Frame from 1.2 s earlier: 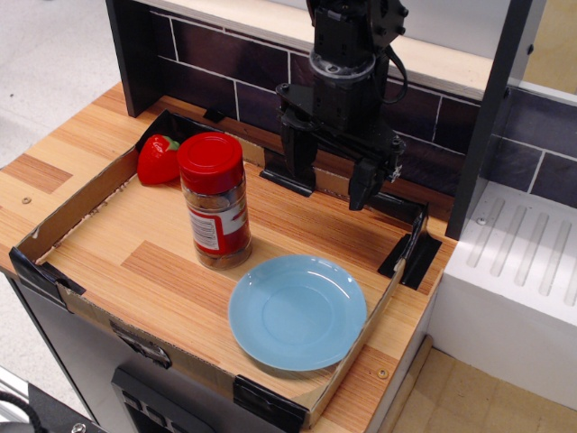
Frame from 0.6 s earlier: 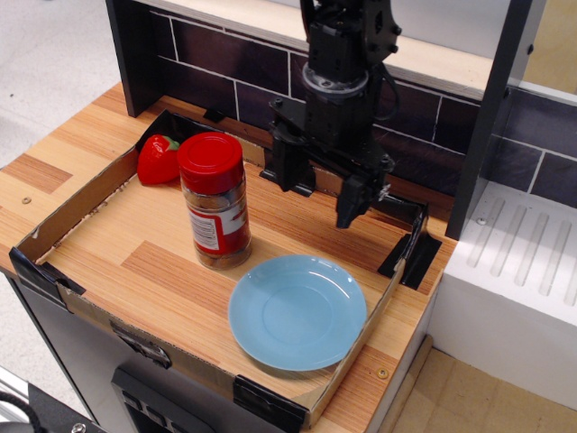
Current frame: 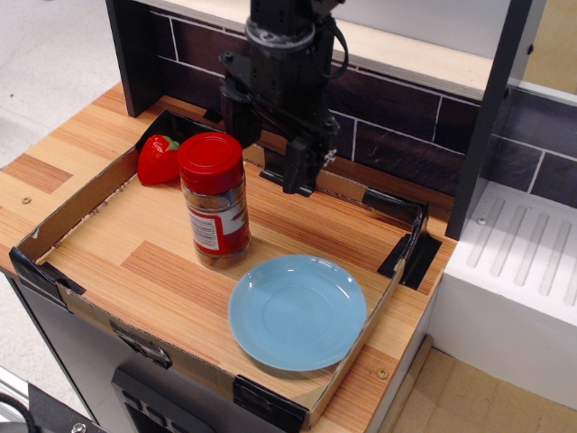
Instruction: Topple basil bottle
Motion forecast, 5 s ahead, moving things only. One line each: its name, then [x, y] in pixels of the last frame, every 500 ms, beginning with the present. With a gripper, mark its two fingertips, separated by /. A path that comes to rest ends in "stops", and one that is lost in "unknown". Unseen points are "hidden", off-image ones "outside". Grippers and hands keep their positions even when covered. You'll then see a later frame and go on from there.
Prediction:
spice bottle with red cap: [216, 200] [216, 200] [211, 201] [206, 203] [204, 205] [173, 211] [141, 222] [139, 232] [156, 226] [169, 225] [178, 239]
black robot gripper: [241, 149]/[291, 190] [223, 138]/[261, 182] [209, 135]/[245, 176] [196, 144]/[233, 184] [186, 154]/[223, 195] [160, 157]/[196, 197] [149, 166]/[183, 206] [181, 178]/[213, 221] [201, 176]/[233, 218] [209, 172]/[246, 211] [208, 177]/[252, 213]

